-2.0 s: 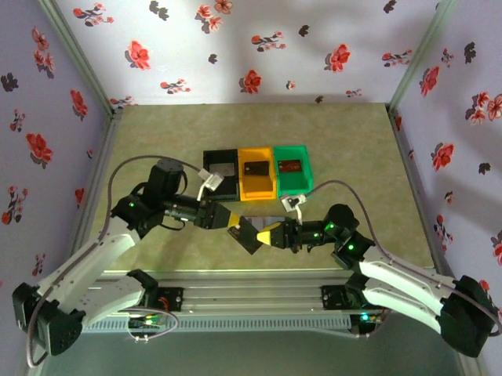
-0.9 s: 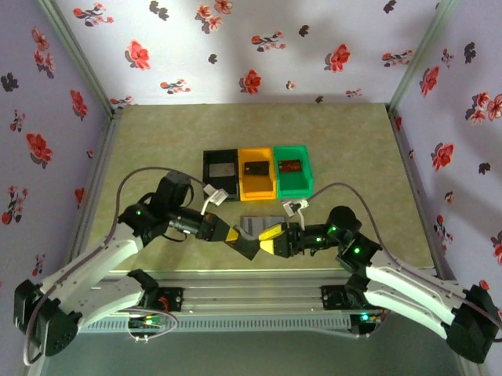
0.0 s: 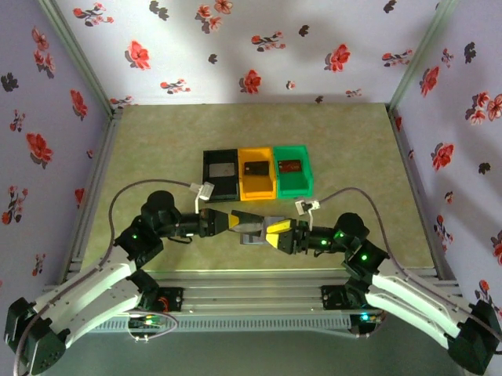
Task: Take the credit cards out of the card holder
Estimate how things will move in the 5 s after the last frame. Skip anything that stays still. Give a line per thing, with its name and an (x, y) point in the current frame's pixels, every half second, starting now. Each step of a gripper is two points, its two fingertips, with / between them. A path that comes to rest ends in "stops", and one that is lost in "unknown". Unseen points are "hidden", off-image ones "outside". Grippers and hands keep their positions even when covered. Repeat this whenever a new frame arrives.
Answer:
black credit card: (246, 223) (249, 224) (252, 219) (254, 214) (258, 200) (264, 176) (265, 167) (261, 162) (257, 163) stops
robot's left gripper: (238, 218)/(238, 218) (240, 219)/(240, 219) (240, 217)/(240, 217) (237, 217)/(241, 217) (182, 178)/(204, 179) (157, 191)/(186, 189) (154, 194)/(183, 191) stops
robot's right gripper: (268, 236)/(268, 230) (260, 227)/(261, 224) (258, 228)/(258, 227) (259, 227)/(259, 227) (267, 208)/(268, 208) (273, 181)/(273, 181) (271, 170)/(271, 170) (262, 165)/(263, 166) (258, 166)/(258, 166) stops

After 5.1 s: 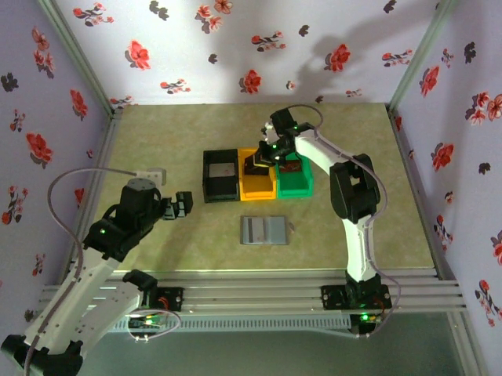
robot's left gripper: (154, 194)/(184, 193) (154, 194)/(184, 193) (154, 195)/(184, 193) (154, 195)/(185, 193) (154, 195)/(185, 193) (157, 196)/(187, 195) (189, 211)/(217, 213) (224, 228)/(251, 227) (242, 228)/(268, 223) (244, 233)/(269, 226) (248, 237)/(271, 228)
robot's right gripper: (256, 163)/(256, 163) (255, 165)/(256, 165) (254, 164)/(257, 165) (252, 163)/(260, 165) (254, 148)/(263, 150) (269, 154)/(278, 156) (278, 216)/(287, 216) (280, 233)/(285, 233) stops

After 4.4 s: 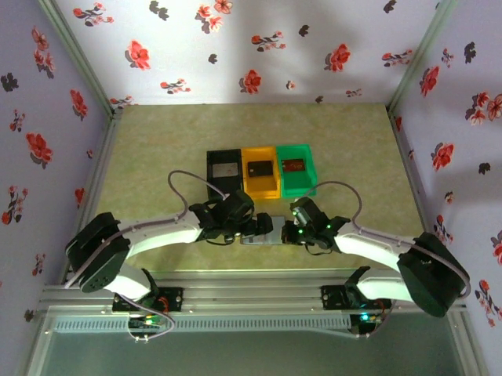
white patterned credit card: (254, 230) (254, 230) (254, 230) (254, 230) (254, 230) (254, 229) (254, 229) (254, 229) (256, 227) (263, 226) (273, 226)
robot's left gripper: (244, 232)/(269, 225) (247, 236)/(271, 228) (246, 238)/(270, 230) (245, 239)/(270, 231) (247, 237)/(271, 229) (247, 239)/(272, 231) (249, 238)/(272, 231) (252, 236)/(272, 229) (254, 234)/(274, 227) (261, 227)/(281, 220) (271, 223)/(290, 216)

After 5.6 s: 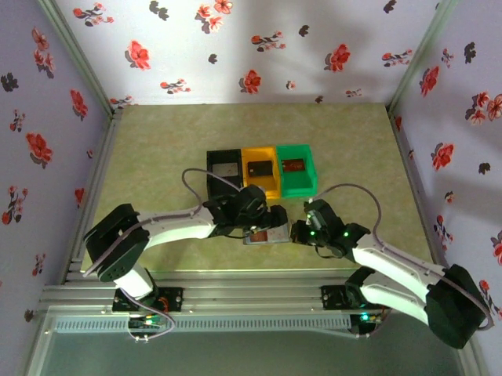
robot's left gripper: (266, 223)/(285, 216) (262, 224)/(278, 218) (263, 225)/(275, 221) (265, 227)/(275, 224) (267, 226)/(276, 224) (267, 227)/(276, 225) (268, 227)/(276, 225) (268, 227)/(277, 225) (268, 227)/(277, 225) (270, 227)/(276, 226) (270, 226)/(271, 226)
robot's right gripper: (292, 232)/(293, 232) (288, 230)/(288, 230) (287, 227)/(287, 227) stops

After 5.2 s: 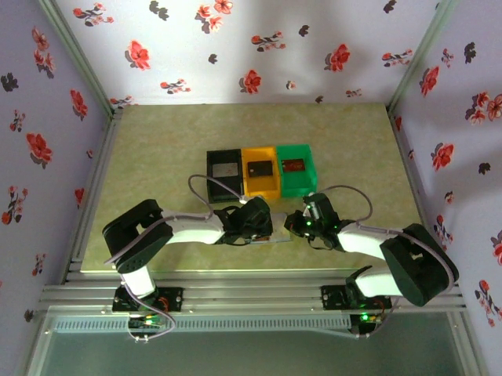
white patterned credit card: (277, 226) (276, 226) (274, 226) (264, 226) (260, 225) (266, 225) (274, 227) (276, 227) (277, 228) (276, 232) (265, 244)
robot's left gripper: (270, 226)/(271, 226) (270, 224)/(271, 224) (268, 224)/(268, 224) (262, 225)/(262, 225) (255, 224)/(255, 224) (260, 223)/(261, 223) (268, 227)/(268, 227) (269, 227)/(269, 227) (268, 228)/(269, 228) (253, 226)/(265, 230) (248, 233)/(261, 242)
robot's right gripper: (285, 224)/(285, 224) (285, 224)/(285, 224) (285, 224)/(286, 225) (288, 227)/(288, 227) (286, 221)/(291, 223) (281, 220)/(288, 221) (276, 225)/(282, 224) (278, 226)/(280, 225) (278, 226)/(278, 226) (278, 230)/(278, 230) (267, 242)/(267, 242)

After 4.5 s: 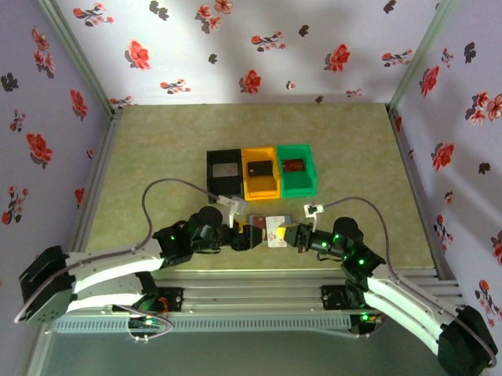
white patterned credit card: (276, 232) (265, 244) (259, 251) (257, 255) (251, 238) (247, 224) (252, 222) (256, 220) (255, 228) (251, 239) (249, 243)
robot's left gripper: (253, 226)/(265, 230) (248, 233)/(261, 241) (251, 241)/(257, 246) (255, 243)/(256, 243) (249, 237)/(250, 237) (239, 214)/(239, 214) (246, 211)/(246, 211) (246, 210)/(246, 210) (227, 204)/(235, 202) (230, 222)/(241, 225) (237, 231)/(241, 233)
robot's right gripper: (278, 230)/(278, 230) (267, 242)/(267, 242) (260, 250)/(260, 249) (258, 253)/(258, 252) (266, 243)/(269, 235) (270, 233)/(274, 227) (263, 230)/(265, 228) (264, 227)/(264, 227) (266, 233)/(266, 233) (262, 244)/(262, 244) (261, 248)/(261, 247)

